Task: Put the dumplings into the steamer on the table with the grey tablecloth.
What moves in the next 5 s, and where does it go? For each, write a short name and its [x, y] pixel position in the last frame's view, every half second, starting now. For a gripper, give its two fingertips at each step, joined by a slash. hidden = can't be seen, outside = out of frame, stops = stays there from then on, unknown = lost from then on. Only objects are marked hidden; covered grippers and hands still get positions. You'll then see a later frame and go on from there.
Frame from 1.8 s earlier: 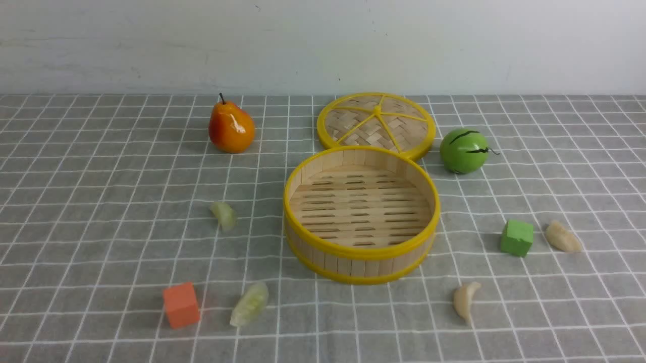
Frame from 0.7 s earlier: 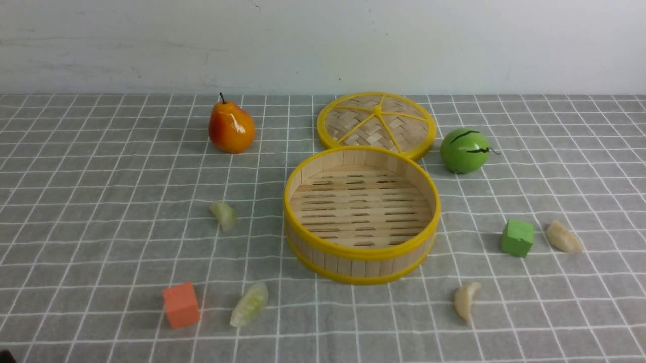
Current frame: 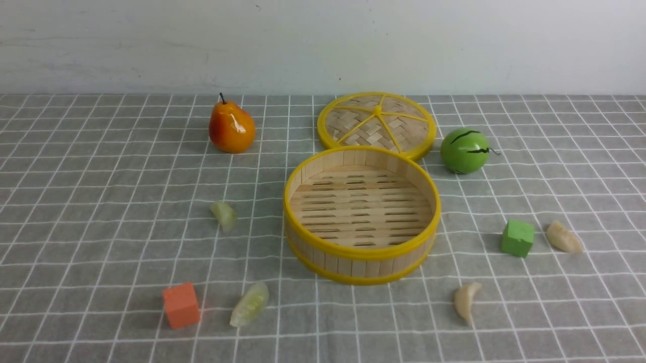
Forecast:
pale green dumpling: [224, 215] [224, 215] [224, 215] [224, 215] [225, 214] [270, 201] [328, 188] [328, 196] [328, 196] [328, 196] hidden
pale green dumpling: [250, 304] [250, 304] [250, 304] [250, 304] [250, 304] [250, 304] [250, 304] [250, 304] [250, 304] [256, 304] [295, 261]
robot's left gripper: outside outside [138, 186]/[138, 186] [223, 182]/[243, 179] [212, 212]/[244, 208] [258, 168]/[276, 166] [322, 184]/[343, 183] [271, 141]/[310, 143] [232, 272]/[264, 282] [254, 296]/[271, 302] [307, 207]/[326, 206]
robot's right gripper: outside outside [625, 312]/[627, 312] [550, 310]/[552, 309] [545, 315]/[546, 314] [540, 315]/[542, 314] [534, 312]/[538, 311] [532, 311]/[537, 310] [528, 311]/[533, 310] stops

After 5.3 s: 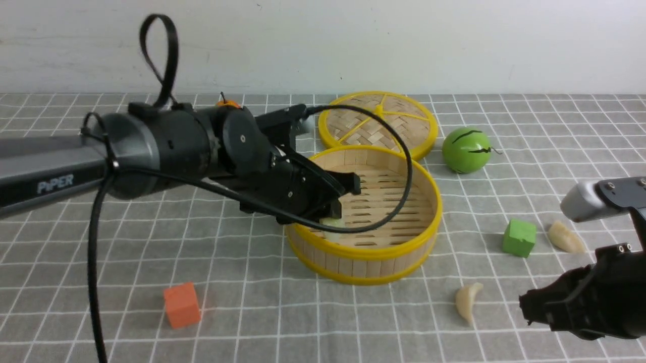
beige dumpling: [564, 238] [564, 238] [564, 238] [564, 238] hidden hidden hidden hidden [385, 200] stops
beige dumpling: [465, 302] [465, 302] [465, 302] [465, 302] [465, 302] [465, 302] [465, 302] [465, 302] [459, 292] [430, 242] [400, 192]
robot's left gripper: [324, 215]/[340, 213] [316, 218]/[349, 213] [215, 130]/[232, 133] outside outside outside outside stops
robot's right gripper: [523, 307]/[530, 305] [522, 305]/[530, 302] [582, 263]/[608, 262] [567, 193]/[597, 188] [552, 243]/[566, 242] [440, 150]/[454, 148] [375, 197]/[391, 194] [415, 207]/[451, 202] [458, 301]/[488, 300] [465, 303]/[479, 301] [399, 210]/[411, 205]

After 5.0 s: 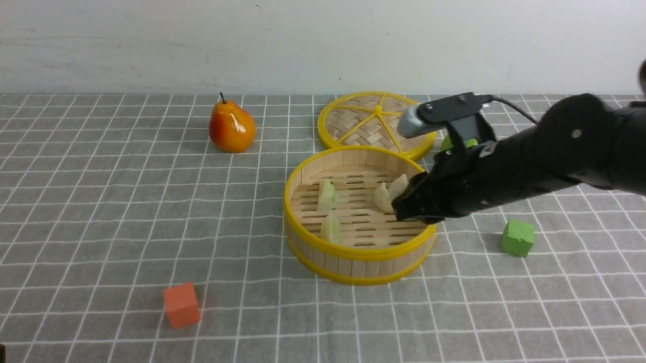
beige dumpling: [400, 192] [393, 206] [386, 220] [381, 231] stops
robot's right gripper: [399, 210]/[411, 205] [376, 231]/[398, 220] [563, 43]/[572, 39] outside outside outside outside stops

